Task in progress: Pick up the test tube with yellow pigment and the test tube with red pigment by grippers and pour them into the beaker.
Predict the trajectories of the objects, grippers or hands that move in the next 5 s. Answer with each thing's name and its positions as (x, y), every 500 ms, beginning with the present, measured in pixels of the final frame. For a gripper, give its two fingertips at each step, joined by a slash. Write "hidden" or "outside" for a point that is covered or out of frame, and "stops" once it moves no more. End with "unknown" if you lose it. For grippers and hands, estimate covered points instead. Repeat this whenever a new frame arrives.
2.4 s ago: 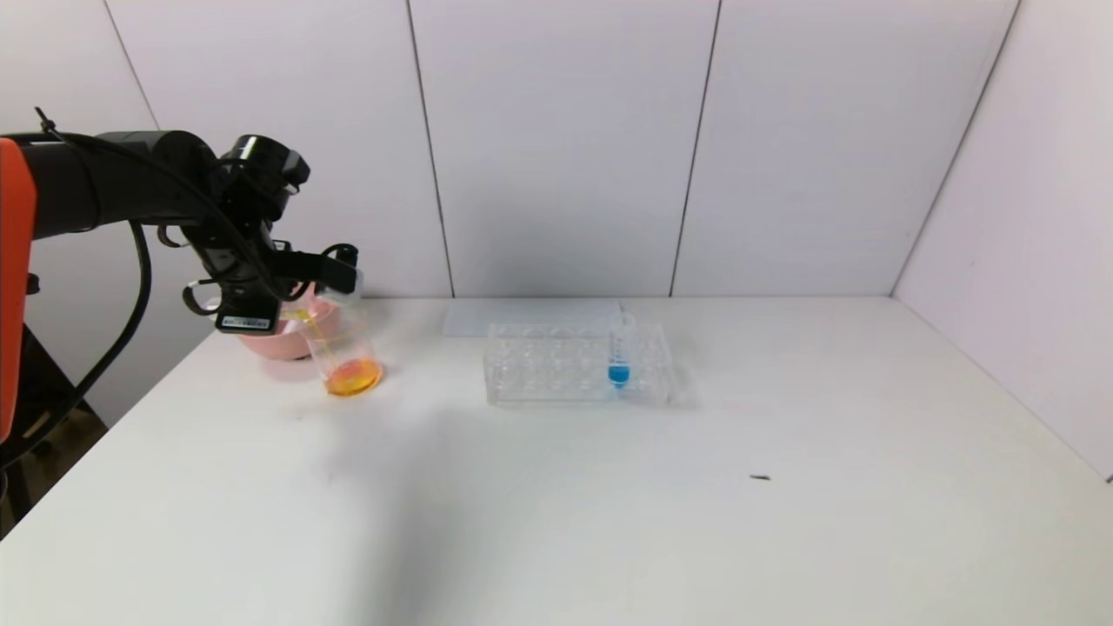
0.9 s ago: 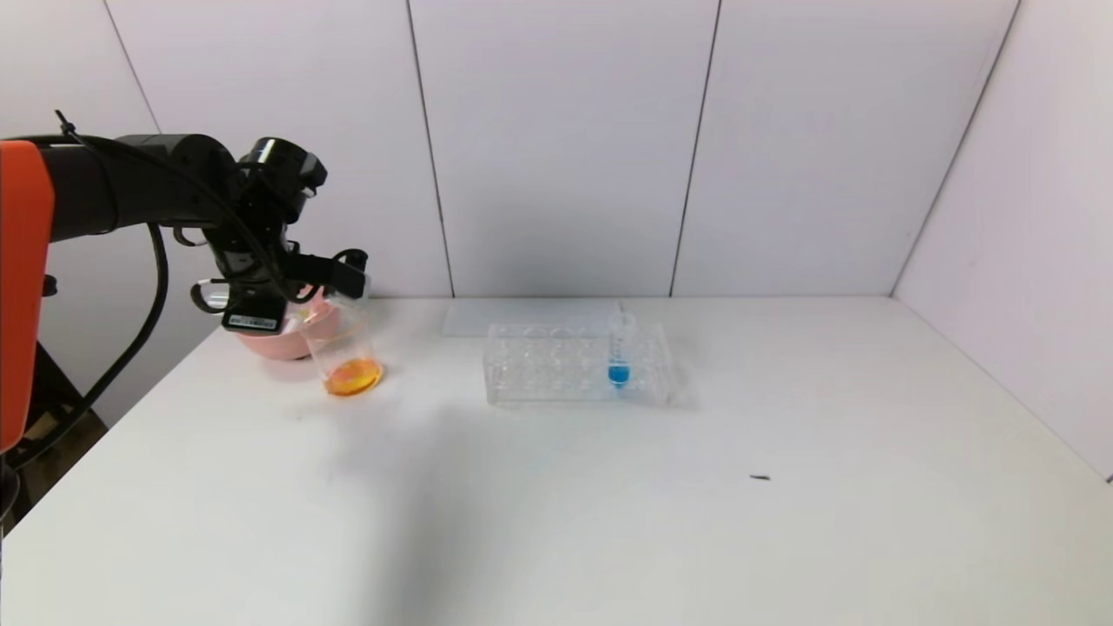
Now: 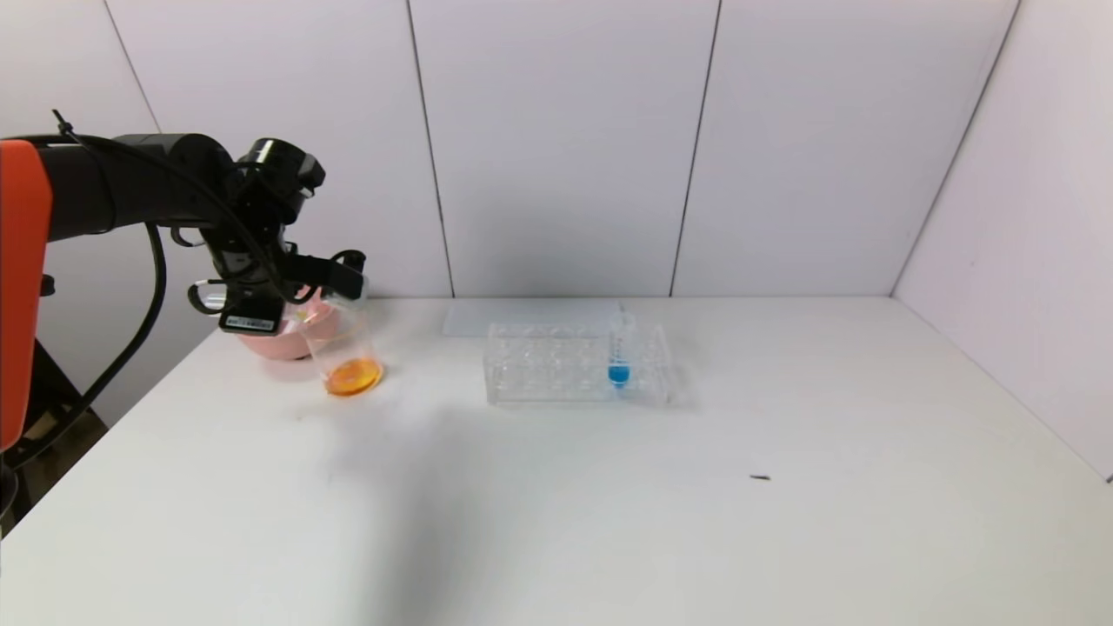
test tube with yellow pigment: (263, 303) (254, 301) (254, 296) (254, 286) (250, 279) (264, 265) (279, 245) (279, 233) (262, 231) (261, 231) (267, 247)
robot's left gripper: (272, 303)/(268, 319) (264, 300)/(260, 317) (264, 293)/(262, 309) (263, 277)/(267, 293) (265, 263)/(275, 277) (271, 254)/(286, 263) (280, 231)/(296, 236) (276, 220)/(294, 223) (258, 220)/(277, 223) (250, 212)/(268, 214) (257, 235)/(274, 236)

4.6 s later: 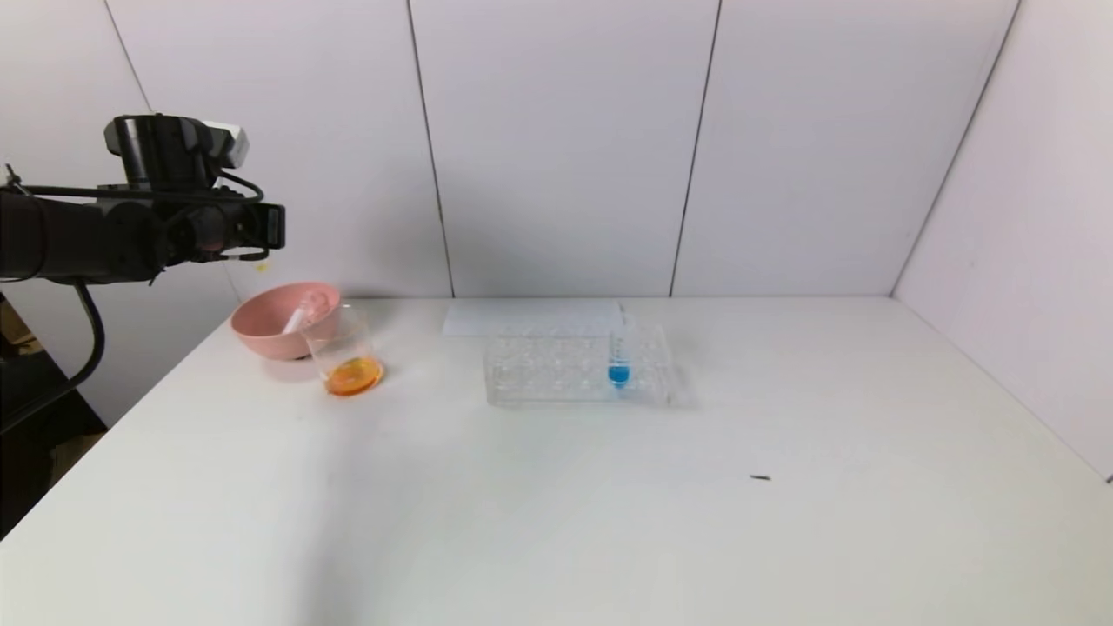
test tube with yellow pigment: (261, 231) (268, 251) (276, 271) (284, 289) (286, 298) stops
robot's left gripper: (251, 216)/(270, 218) (260, 238)/(277, 239) (262, 262)/(278, 262) (273, 282)/(289, 282) (275, 292)/(291, 292) (258, 293)/(307, 291) (242, 284)/(308, 282) (234, 263)/(302, 262) (228, 247)/(302, 247) (213, 236)/(298, 239) (140, 224)/(247, 232)

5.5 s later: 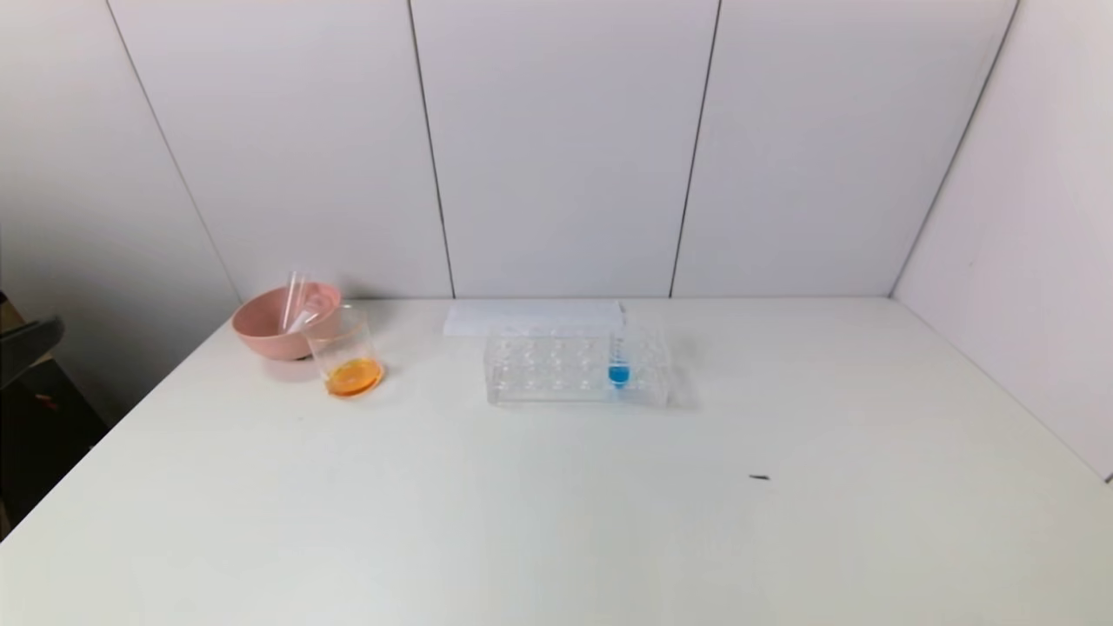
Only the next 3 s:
robot's left gripper: outside/(61, 312) outside outside outside outside outside outside

